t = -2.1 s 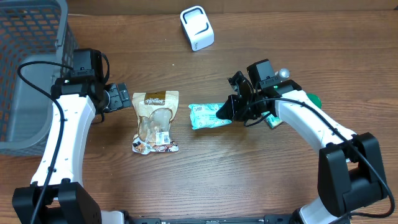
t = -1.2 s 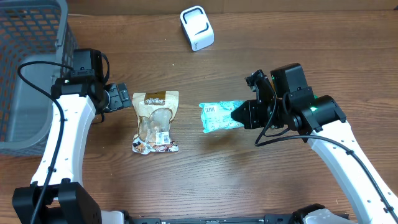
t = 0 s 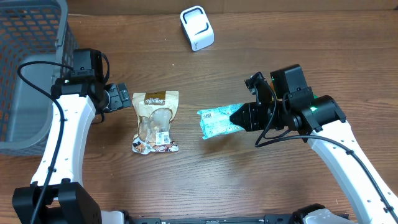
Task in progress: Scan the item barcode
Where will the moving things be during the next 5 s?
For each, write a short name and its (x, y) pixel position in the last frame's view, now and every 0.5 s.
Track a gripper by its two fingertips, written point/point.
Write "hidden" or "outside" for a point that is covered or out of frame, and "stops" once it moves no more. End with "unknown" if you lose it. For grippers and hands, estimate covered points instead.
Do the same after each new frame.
teal wipes packet: (222, 121) (224, 125) (223, 126) (223, 126) (223, 125) (223, 121) (221, 110) (215, 91) (206, 65) (201, 42) (200, 22)
robot's right gripper: (233, 119)/(235, 119) (234, 123)/(236, 122) (235, 123)/(235, 123) (235, 123)/(235, 123) (235, 123)/(235, 123) (234, 119)/(234, 119) (238, 106)/(238, 106) (225, 83)/(225, 83) (217, 56)/(217, 55) (213, 34)/(213, 34) (206, 16)/(206, 15)

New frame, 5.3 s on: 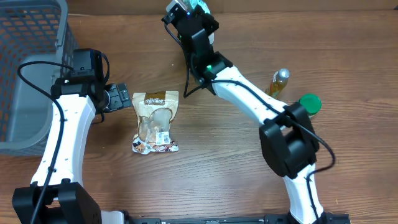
teal wipes packet: (200, 10) (202, 16) (204, 22) (204, 24) hidden hidden (235, 121) (235, 125) (235, 125) (235, 125) (233, 133)
robot's right gripper: (199, 8)/(199, 8) (206, 17)/(206, 17) (205, 27)/(205, 27) (205, 27)/(205, 26) (218, 27)/(218, 27) (233, 89)/(233, 89) (242, 116)/(244, 116) (234, 114)/(246, 115) (228, 107)/(235, 107) (243, 109)/(250, 110) (247, 128)/(254, 129)

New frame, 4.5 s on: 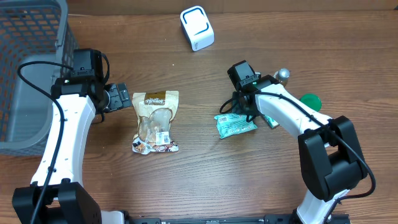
teal wipes packet: (235, 125) (233, 133) (230, 134) (227, 136) (226, 136) (226, 136) (226, 136) (224, 133) (222, 130) stops
robot's right gripper: (243, 109)/(250, 110) (247, 128)/(254, 129) (247, 142)/(249, 142) (233, 145)/(235, 145) (234, 149)/(236, 149) (235, 147)/(237, 147) (235, 146)/(235, 146) (232, 135)/(232, 135) (227, 124)/(227, 124) (215, 120)/(218, 119) (203, 134)/(206, 133)

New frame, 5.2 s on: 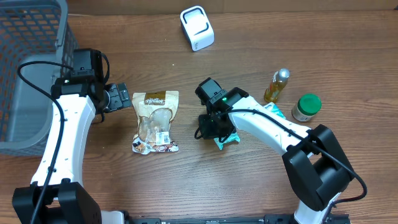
robot's right gripper: (209, 135)/(211, 134) (232, 127)/(234, 127) (242, 124)/(246, 125) (217, 122)/(225, 123) (202, 122)/(216, 123) (187, 123)/(205, 122) (174, 121)/(190, 119) (162, 106)/(184, 102) (169, 99)/(169, 99) (165, 101)/(165, 101) (165, 106)/(166, 106)

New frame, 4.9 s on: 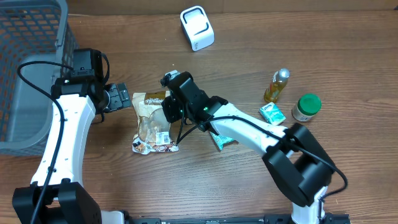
beige and brown snack pouch: (155, 122) (155, 122) (155, 122) (155, 122) (155, 122) (155, 123) (156, 123) (157, 123) (163, 122) (166, 123) (168, 124)
robot's right gripper: (165, 104)/(165, 104) (168, 110)/(168, 110) (161, 105)/(161, 105) (160, 105)/(160, 105) (164, 107)/(164, 107) (164, 110)/(165, 110) (169, 113)/(169, 113) (173, 114)/(173, 114) (183, 116)/(183, 116) (189, 122)/(189, 122) (195, 120)/(195, 120)

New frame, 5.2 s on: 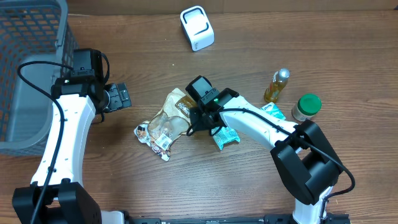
robot's right gripper: (202, 124)/(202, 124) (213, 137)/(213, 137) (207, 142)/(207, 142) (189, 149)/(190, 148) (186, 147)/(189, 146) (179, 131)/(187, 129) (181, 122)/(208, 117) (180, 116)/(206, 111) stops

